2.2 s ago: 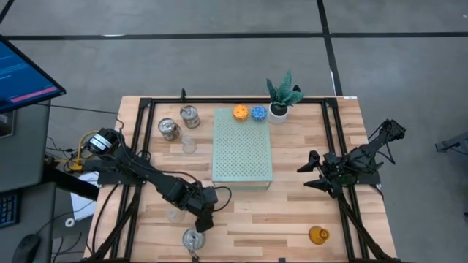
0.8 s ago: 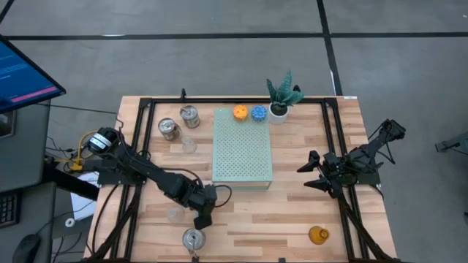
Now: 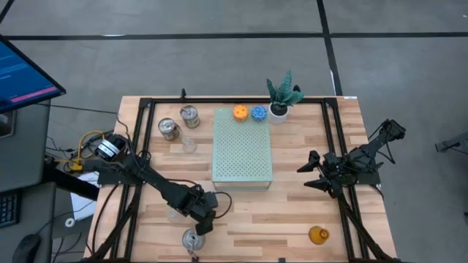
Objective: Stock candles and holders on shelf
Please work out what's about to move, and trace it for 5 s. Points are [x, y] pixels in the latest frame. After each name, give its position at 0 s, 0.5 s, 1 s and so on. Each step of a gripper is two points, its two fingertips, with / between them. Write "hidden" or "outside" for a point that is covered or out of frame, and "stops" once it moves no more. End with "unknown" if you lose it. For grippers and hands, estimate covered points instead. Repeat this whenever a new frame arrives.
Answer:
light blue candle: hidden hidden hidden [193, 180] [194, 161] [203, 135] [212, 115] [217, 113] stops
robot's left gripper: [206, 204]/[210, 222] [203, 206]/[207, 220] [197, 200]/[202, 214] [191, 189]/[198, 200] [193, 157]/[200, 164] [197, 130]/[206, 137] [213, 108]/[221, 116] [217, 108]/[225, 118] stops

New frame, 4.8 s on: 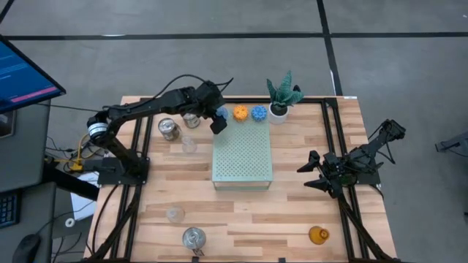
robot's left gripper: [219, 107]/[225, 119] [220, 106]/[226, 119] [219, 103]/[225, 117] [182, 106]/[190, 120] [168, 114]/[180, 123] [174, 116]/[185, 126] [183, 130]/[191, 143] [183, 131]/[191, 144] [184, 133]/[189, 142] [186, 134]/[189, 140] [187, 129]/[191, 135]

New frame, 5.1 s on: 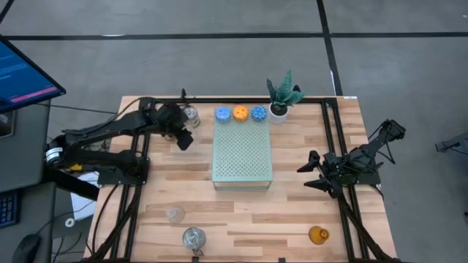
clear glass candle holder: [192, 137] [195, 126] [214, 132] [223, 135] [224, 134] stops
robot's left gripper: [187, 126]/[191, 131] [189, 117]/[193, 123] [210, 121]/[213, 128] [219, 124]/[222, 130] [219, 122]/[222, 129] [219, 122]/[222, 130] [220, 121]/[224, 129] stops

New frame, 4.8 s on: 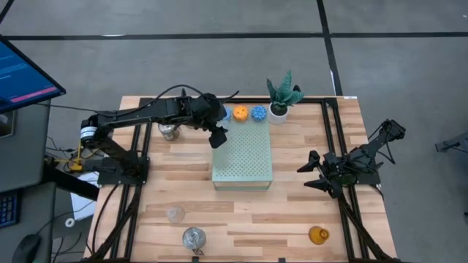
robot's left gripper: [223, 120]/[227, 130] [216, 113]/[221, 125] [187, 97]/[192, 108] [173, 91]/[178, 102] [177, 101]/[183, 112] [176, 118]/[181, 126] [175, 135]/[179, 144] [178, 172]/[180, 185] [173, 185]/[176, 199] [170, 199]/[173, 212] [169, 205]/[171, 218]
robot's right gripper: [305, 184]/[298, 171] [305, 184]/[298, 171] [322, 207]/[308, 195] [310, 192]/[301, 178] [312, 145]/[308, 135] [313, 145]/[309, 136] [306, 191]/[306, 178] [308, 211]/[308, 197] [305, 207]/[306, 192] stops

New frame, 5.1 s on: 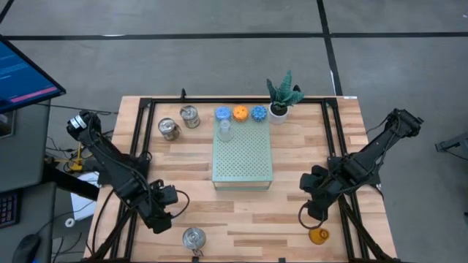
clear glass candle holder: [175, 214] [175, 214] [175, 214] [175, 213] [181, 203] [197, 184] [220, 165] [239, 155] [248, 145] [246, 131] [247, 133]
robot's left gripper: [170, 206]/[172, 219] [171, 206]/[173, 219] [170, 205]/[172, 218] [171, 208]/[172, 217] [176, 204]/[178, 211] [190, 177]/[192, 183] [213, 152]/[216, 159] [232, 145]/[236, 151] [242, 135]/[247, 141] [240, 122]/[245, 127] [241, 124]/[245, 129]

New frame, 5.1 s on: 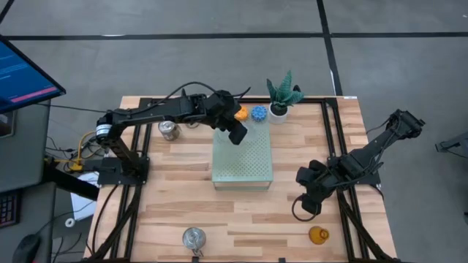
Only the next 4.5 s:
robot's left gripper: [241, 124]/[246, 129] [239, 122]/[244, 127] [238, 124]/[243, 129] [239, 123]/[244, 130] [236, 113]/[241, 121] [191, 113]/[191, 113] [203, 135]/[203, 136] stops
robot's right gripper: [298, 199]/[301, 185] [299, 199]/[301, 185] [299, 199]/[301, 185] [299, 199]/[301, 185] [298, 199]/[301, 185] [281, 175]/[283, 160] [268, 138]/[268, 138] [257, 135]/[257, 135] [250, 139]/[250, 139] [255, 129]/[255, 129]

